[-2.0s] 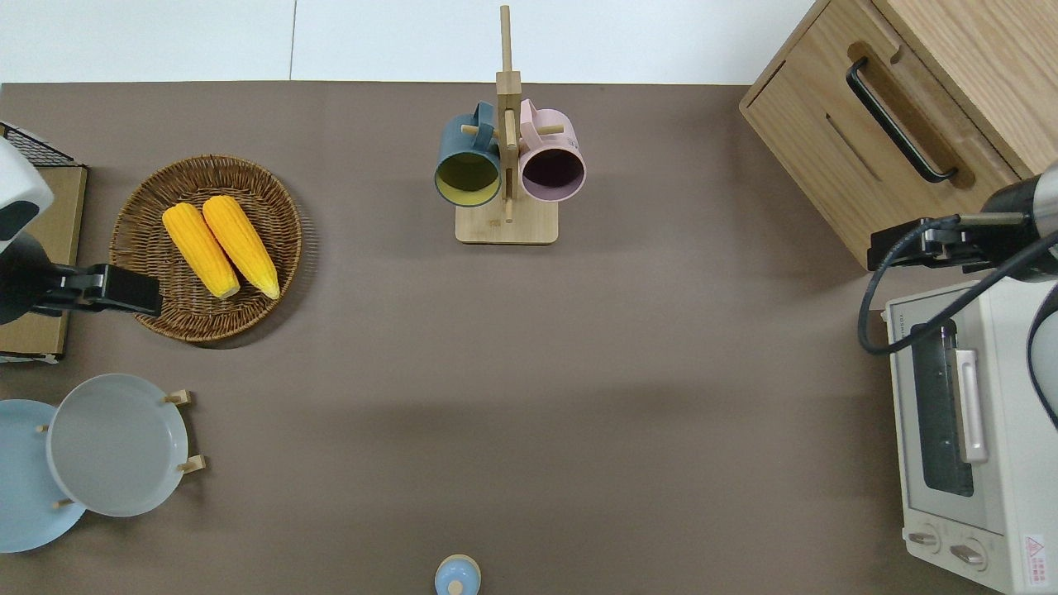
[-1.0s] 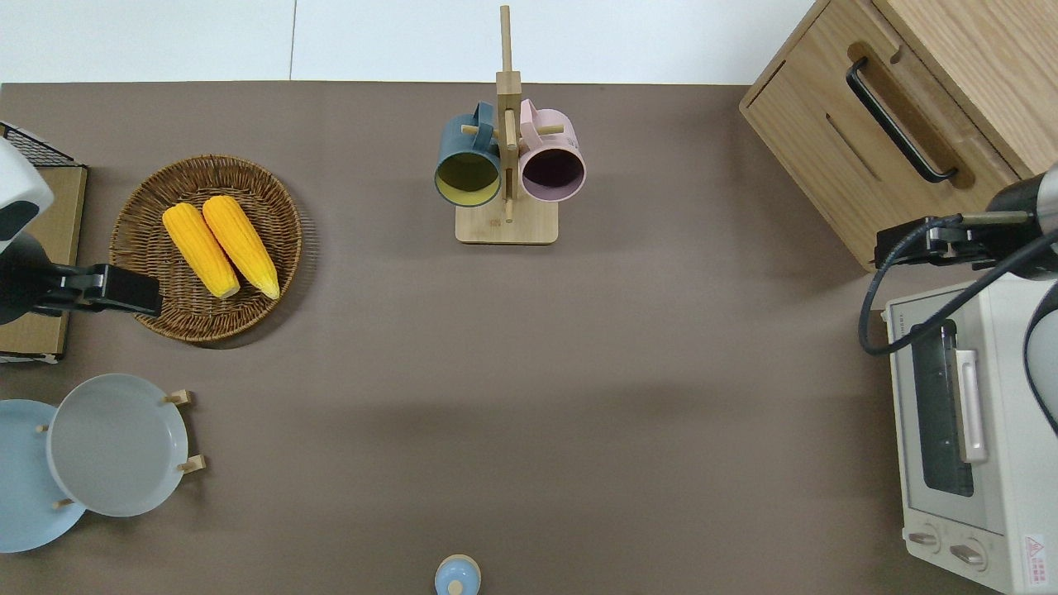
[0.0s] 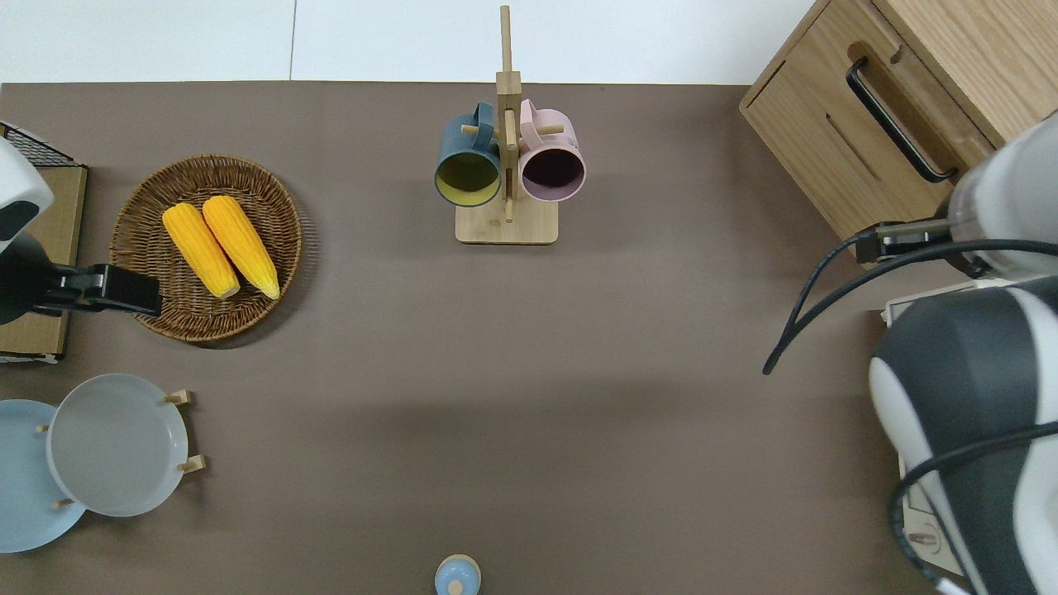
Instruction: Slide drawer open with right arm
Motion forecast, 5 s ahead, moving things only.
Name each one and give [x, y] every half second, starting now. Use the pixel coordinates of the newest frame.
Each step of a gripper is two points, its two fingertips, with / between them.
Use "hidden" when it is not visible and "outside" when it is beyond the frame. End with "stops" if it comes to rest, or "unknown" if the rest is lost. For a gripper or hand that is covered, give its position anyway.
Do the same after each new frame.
wooden drawer with black handle: [982, 76] [982, 76] [982, 76] [982, 76] [982, 76] [982, 76] [978, 79] [971, 83] [944, 99] [906, 125] [876, 144]
right gripper: [860, 238]/[860, 258] [925, 196]/[924, 213] [922, 146]/[917, 160] [920, 112]/[913, 125] [921, 110]/[913, 122] [922, 108]/[914, 120] [914, 114]/[907, 124] [902, 123]/[896, 131] [866, 145]/[862, 153] [821, 175]/[818, 183] [789, 197]/[786, 205]

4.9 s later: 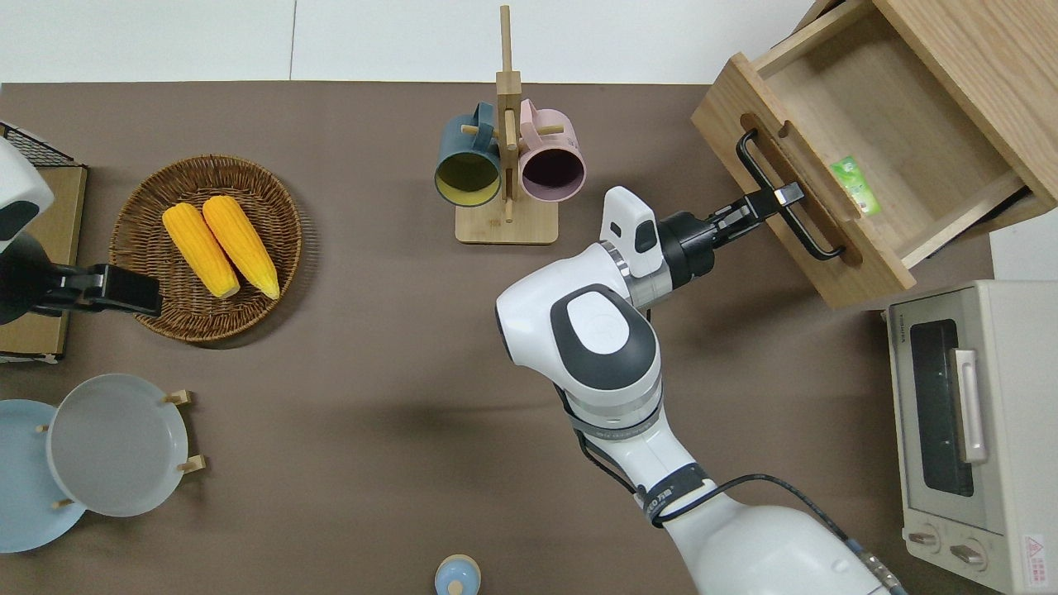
wooden drawer with black handle: [884, 139] [853, 160] [831, 175] stops
right gripper: [798, 190]/[795, 198] [764, 216]/[761, 224] [741, 235]/[739, 243] [741, 234]/[739, 243] [745, 230]/[740, 243] [721, 242]/[718, 252] [686, 270]/[685, 279] [686, 274]/[685, 284] [728, 263]/[724, 276] [817, 261]/[810, 277] [748, 273]/[747, 295]

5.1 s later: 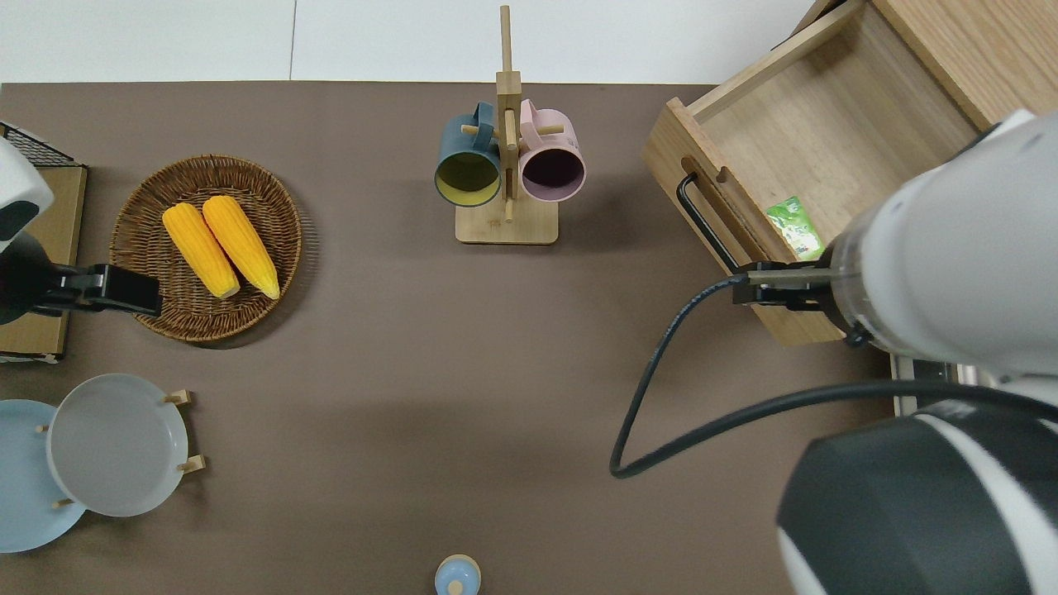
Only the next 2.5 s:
right gripper: [737, 274]/[737, 297] [828, 264]/[828, 288] [876, 256]/[876, 278] [889, 254]/[889, 276] stops

